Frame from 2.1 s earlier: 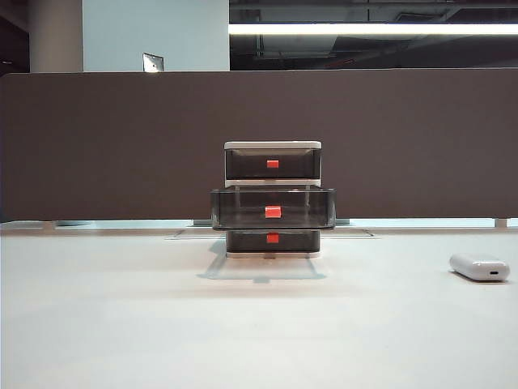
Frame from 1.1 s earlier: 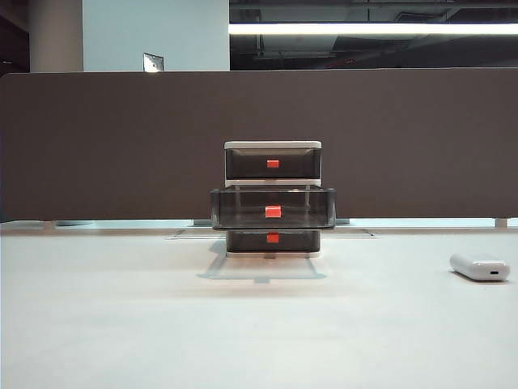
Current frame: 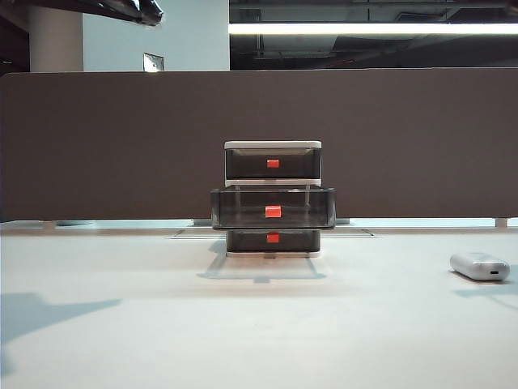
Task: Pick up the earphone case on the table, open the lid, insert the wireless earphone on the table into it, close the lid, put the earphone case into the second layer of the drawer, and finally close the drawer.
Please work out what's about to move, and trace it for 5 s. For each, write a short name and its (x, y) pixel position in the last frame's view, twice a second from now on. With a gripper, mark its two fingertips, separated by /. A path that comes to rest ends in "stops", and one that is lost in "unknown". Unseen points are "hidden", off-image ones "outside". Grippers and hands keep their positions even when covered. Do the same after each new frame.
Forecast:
white earphone case: (479, 267) (479, 267) (479, 267) (479, 267) (479, 267) (479, 267) (479, 267) (480, 267) (481, 267) (483, 265) (479, 182)
robot's left gripper: (147, 16)/(149, 15) (147, 16)/(149, 15) (147, 16)/(149, 15) (148, 16)/(149, 15) (148, 14)/(150, 12) (149, 14)/(150, 12) (150, 8)/(152, 7) (150, 8)/(152, 7) (150, 8)/(152, 7) (151, 9)/(152, 8) (161, 24)/(163, 22)
robot's right gripper: outside (483, 143)/outside (465, 185)/outside (461, 208)/(516, 217) (466, 244)/outside (460, 257)/(514, 262) (460, 268)/(514, 272) (462, 269)/(513, 273) (475, 272)/(509, 275) (474, 271)/(508, 274) (471, 191)/(503, 195)

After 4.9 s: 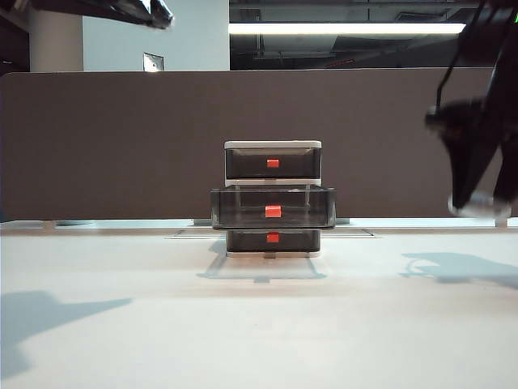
white earphone case: (479, 205) (483, 75) (471, 34) (415, 81) (361, 123) (312, 153) (291, 161) (275, 151) (274, 149) (269, 149) (267, 151)
robot's left gripper: (157, 20)/(159, 19) (189, 62)/(191, 60) (217, 105)/(218, 103) (227, 114)/(229, 112) (248, 145)/(250, 144) (245, 163)/(271, 147) (235, 171)/(284, 138) (246, 179)/(296, 145) (250, 177)/(298, 143) (258, 174)/(287, 154) (268, 167)/(281, 158)
robot's right gripper: (470, 207)/(503, 211) (471, 59)/(504, 68) (468, 13)/(500, 27) (388, 80)/(418, 99) (341, 133)/(374, 156) (295, 141)/(328, 166) (277, 148)/(309, 175) (255, 133)/(288, 163) (252, 132)/(286, 162) (247, 133)/(281, 165) (246, 133)/(280, 166)

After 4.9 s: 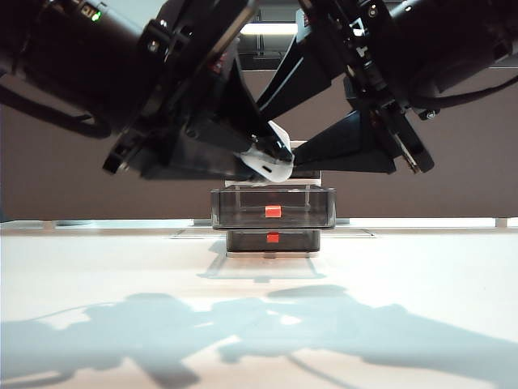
white earphone case: (267, 151) (266, 152) (266, 145) (267, 135) (269, 130) (272, 128) (274, 128) (272, 131) (269, 133) stops
robot's left gripper: (262, 171)/(284, 156) (268, 167)/(279, 159) (267, 167)/(279, 160) (269, 160)/(281, 152) (271, 154)/(282, 146) (271, 152)/(282, 148) (271, 153)/(281, 152) (269, 156)/(278, 157) stops
robot's right gripper: (247, 133)/(280, 167) (245, 133)/(278, 166) (223, 108)/(290, 180) (242, 88)/(308, 162) (314, 77)/(338, 107) (321, 95)/(322, 96) (296, 126)/(297, 127) (295, 128)/(296, 128) (291, 113)/(292, 114) (289, 100)/(290, 101) (318, 98)/(319, 99)

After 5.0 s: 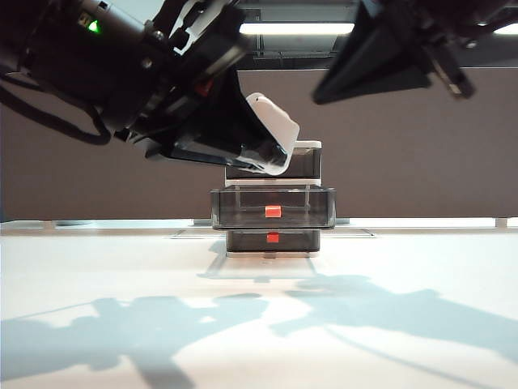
robot's right gripper: (319, 98)/(320, 99) (435, 105)/(436, 105) outside outside outside outside outside outside outside outside outside

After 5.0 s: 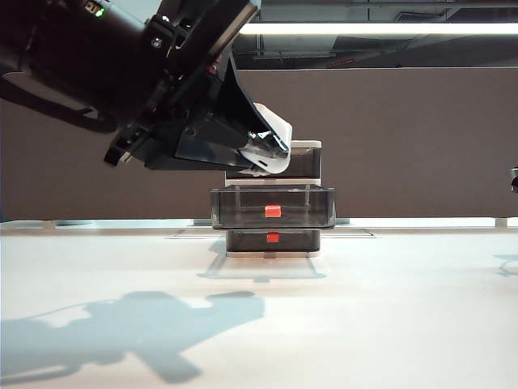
white earphone case: (263, 139) (263, 139) (263, 138) (265, 133) (268, 144) (271, 147) (275, 131) (276, 130) stops
white wireless earbud: hidden hidden (499, 135) (430, 79) (376, 82) (310, 86) (294, 72) (293, 88) (294, 86) (292, 96) (298, 97)
robot's left gripper: (268, 159)/(279, 152) (268, 159)/(279, 151) (268, 159)/(279, 151) (269, 153)/(281, 146) (271, 164)/(283, 157) (274, 170)/(285, 165) (278, 153)/(289, 148) stops
robot's right gripper: outside outside (507, 138)/(510, 139) (435, 80)/(438, 81) (376, 67)/(379, 69) (313, 80)/(316, 83) (294, 64)/(298, 67) (294, 78)/(297, 81) (295, 77)/(299, 80) (297, 94)/(301, 97) (295, 94)/(299, 97)

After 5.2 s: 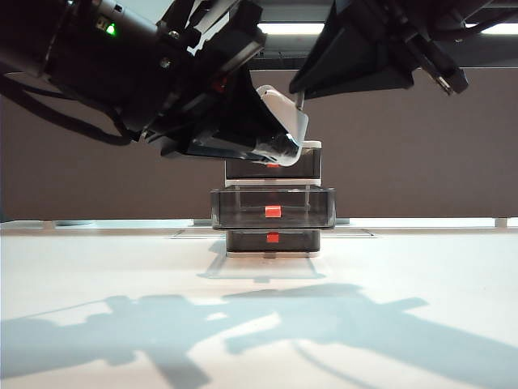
white earphone case: (278, 126) (279, 123) (279, 120) (280, 120) (280, 120) (281, 117) (294, 109) (308, 96) (280, 94) (246, 123) (261, 163)
robot's left gripper: (279, 150)/(290, 146) (280, 145)/(291, 141) (281, 142)/(292, 138) (281, 143)/(291, 140) (281, 139)/(292, 136) (282, 138)/(293, 135) (307, 129)/(319, 125) (310, 125)/(321, 121) (255, 96)/(265, 89) (252, 142)/(261, 138) (266, 186)/(275, 183)
robot's right gripper: (300, 89)/(303, 92) (300, 88)/(303, 91) (293, 94)/(296, 97) (281, 83)/(312, 106) (288, 72)/(315, 94) (363, 55)/(364, 56) (328, 117)/(329, 117) (309, 97)/(309, 98) (352, 99)/(352, 99) (367, 97)/(368, 97) (370, 106)/(370, 107)

